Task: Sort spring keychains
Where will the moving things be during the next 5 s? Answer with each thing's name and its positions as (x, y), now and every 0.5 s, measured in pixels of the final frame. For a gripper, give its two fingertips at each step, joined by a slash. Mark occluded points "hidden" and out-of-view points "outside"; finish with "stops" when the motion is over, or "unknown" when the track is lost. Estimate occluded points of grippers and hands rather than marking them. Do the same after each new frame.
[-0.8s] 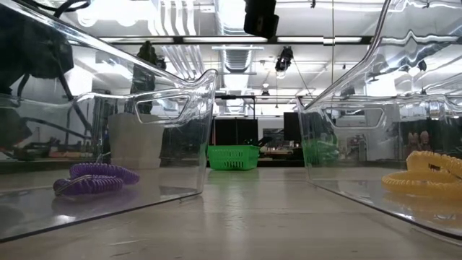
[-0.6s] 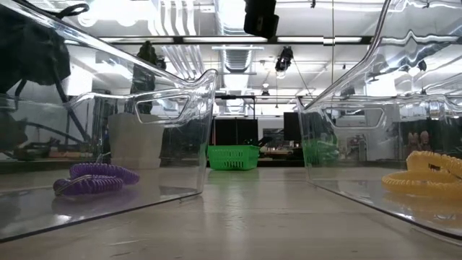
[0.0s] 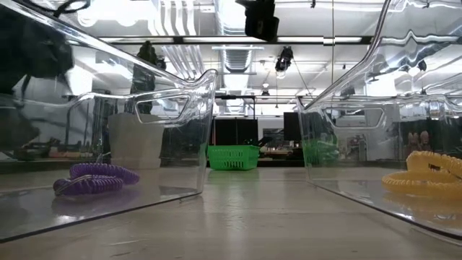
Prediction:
purple spring keychain: hidden hidden (114, 16) (103, 76) (152, 181) (149, 181) stops
robot's left gripper: outside outside outside (96, 60)/(96, 57) (118, 70)/(121, 37) (136, 13)/(136, 2) outside outside outside (130, 7)/(130, 6) (121, 31)/(121, 31)
robot's right gripper: outside outside/(253, 6) outside/(252, 18) outside/(253, 21) outside/(255, 22) (252, 8)/(252, 12) outside outside (316, 19)/(316, 19) (332, 12)/(332, 12) (344, 26)/(344, 26)

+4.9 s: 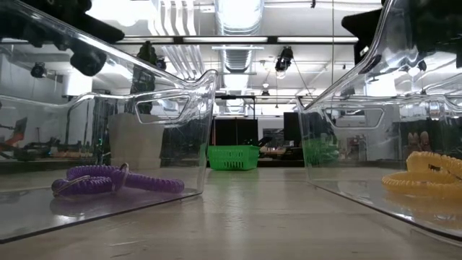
robot's left gripper: (121, 30)/(121, 30) (113, 41)/(113, 41) (103, 49)/(103, 49) (107, 55)/(107, 55) (105, 64)/(105, 64) stops
robot's right gripper: (341, 21)/(341, 21) (357, 28)/(357, 28) (367, 42)/(367, 43) (378, 55)/(378, 55) (376, 67)/(376, 67) stops

